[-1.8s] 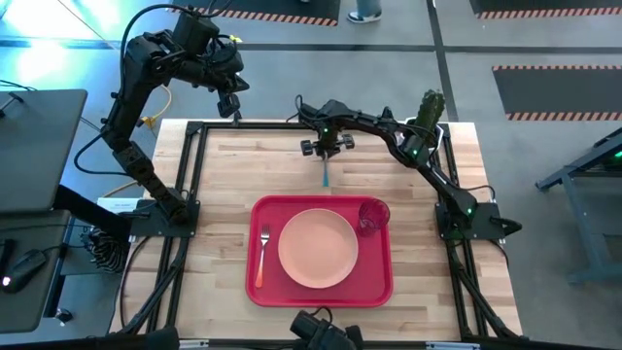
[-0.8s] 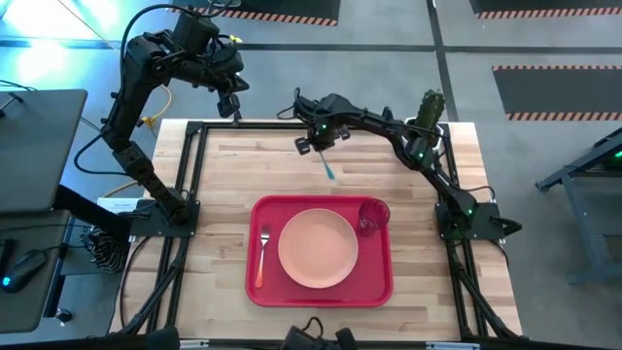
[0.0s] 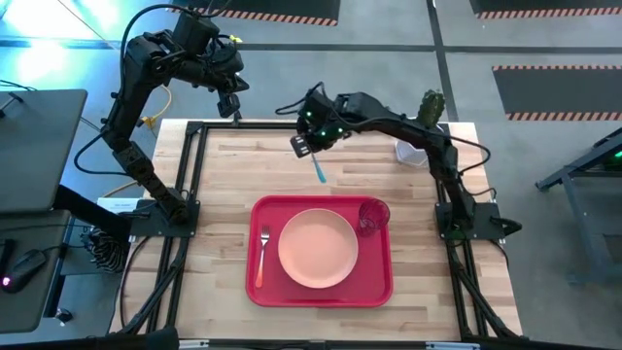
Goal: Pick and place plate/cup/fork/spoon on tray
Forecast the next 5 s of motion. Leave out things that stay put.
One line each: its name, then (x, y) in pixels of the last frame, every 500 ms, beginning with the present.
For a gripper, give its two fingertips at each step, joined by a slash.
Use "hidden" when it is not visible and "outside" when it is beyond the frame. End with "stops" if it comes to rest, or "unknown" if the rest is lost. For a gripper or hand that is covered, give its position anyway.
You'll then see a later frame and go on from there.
spoon with teal handle: (314, 159) (335, 175) (344, 189) (336, 201) (305, 217) (287, 233) (271, 243) (264, 244) (265, 245) (270, 255) (271, 255)
robot's left gripper: (247, 87)/(247, 87) (247, 87)/(247, 87) (247, 87)/(247, 87) (246, 86)/(246, 86) (238, 78)/(238, 78) (225, 68)/(225, 68) (220, 67)/(220, 67) (215, 64)/(215, 64) stops
robot's right gripper: (309, 149)/(309, 149) (321, 162)/(321, 162) (340, 171)/(340, 171) (338, 182)/(338, 182) (302, 199)/(302, 199) (286, 220)/(286, 220) (266, 230)/(266, 230) (265, 232)/(265, 232) (267, 236)/(267, 236) (270, 248)/(270, 248) (273, 253)/(273, 253)

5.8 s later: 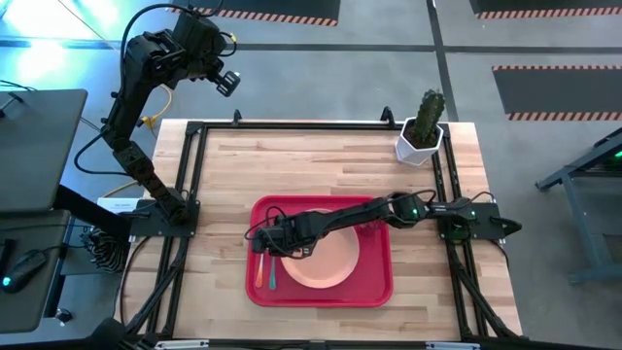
robot's left gripper: (218, 62)/(218, 62) (217, 62)/(217, 62) (217, 62)/(217, 62) (230, 67)/(230, 67) (245, 77)/(245, 77) (277, 97)/(277, 97) (288, 134)/(288, 134) (280, 178)/(280, 178) (251, 187)/(251, 187) (244, 199)/(244, 199) (244, 204)/(244, 204)
robot's right gripper: (273, 251)/(273, 251) (271, 251)/(275, 251) (265, 242)/(270, 243) (262, 210)/(266, 208) (285, 166)/(289, 162) (343, 150)/(346, 145) (371, 165)/(372, 160) (388, 163)/(389, 159) (388, 159)/(390, 155) (386, 151)/(388, 147) (411, 147)/(413, 143)

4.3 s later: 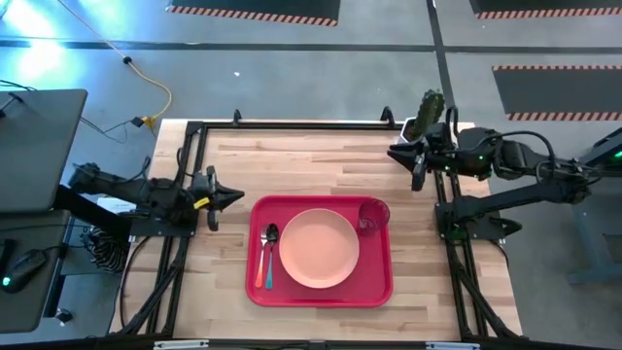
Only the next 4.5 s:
robot's right gripper: (387, 152)/(389, 148) (394, 151)/(395, 146) (413, 161)/(413, 157) (398, 190)/(398, 186) (393, 203)/(391, 199) stops

